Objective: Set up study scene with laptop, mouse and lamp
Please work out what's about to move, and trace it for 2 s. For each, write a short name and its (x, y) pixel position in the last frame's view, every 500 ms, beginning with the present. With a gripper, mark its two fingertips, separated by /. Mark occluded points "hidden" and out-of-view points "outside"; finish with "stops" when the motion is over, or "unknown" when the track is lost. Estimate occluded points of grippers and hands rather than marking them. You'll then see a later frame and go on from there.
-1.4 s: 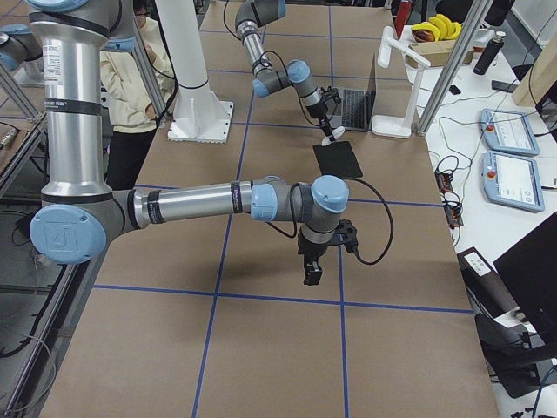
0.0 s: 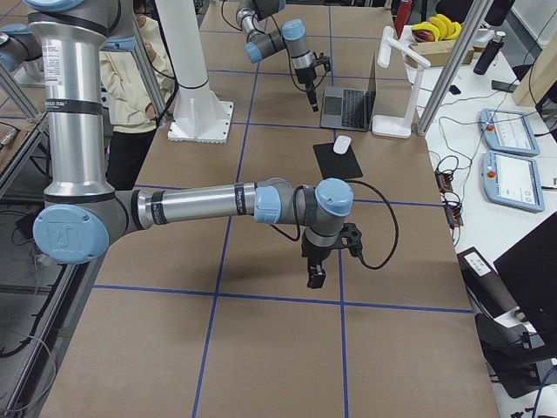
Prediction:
robot's left gripper: (316, 103)/(317, 112) (318, 70)/(319, 80) (326, 40)/(325, 50) (334, 16)/(332, 26) outside/(339, 2)

